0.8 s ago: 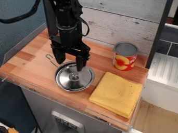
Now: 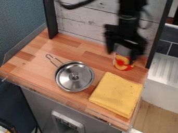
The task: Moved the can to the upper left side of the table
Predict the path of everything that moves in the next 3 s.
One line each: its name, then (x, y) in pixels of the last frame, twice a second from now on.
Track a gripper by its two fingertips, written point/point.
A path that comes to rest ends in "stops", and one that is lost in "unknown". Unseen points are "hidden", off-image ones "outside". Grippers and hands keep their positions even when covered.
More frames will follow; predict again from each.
red peach can: (125, 56) (125, 56) (125, 56) (121, 55) (98, 49) (77, 42) (62, 41)
black robot gripper: (110, 53)/(131, 63) (115, 52)/(134, 61) (120, 50)/(136, 59) (119, 48)/(133, 56) (93, 42)/(106, 51) (71, 37)/(84, 44) (55, 36)/(70, 40)

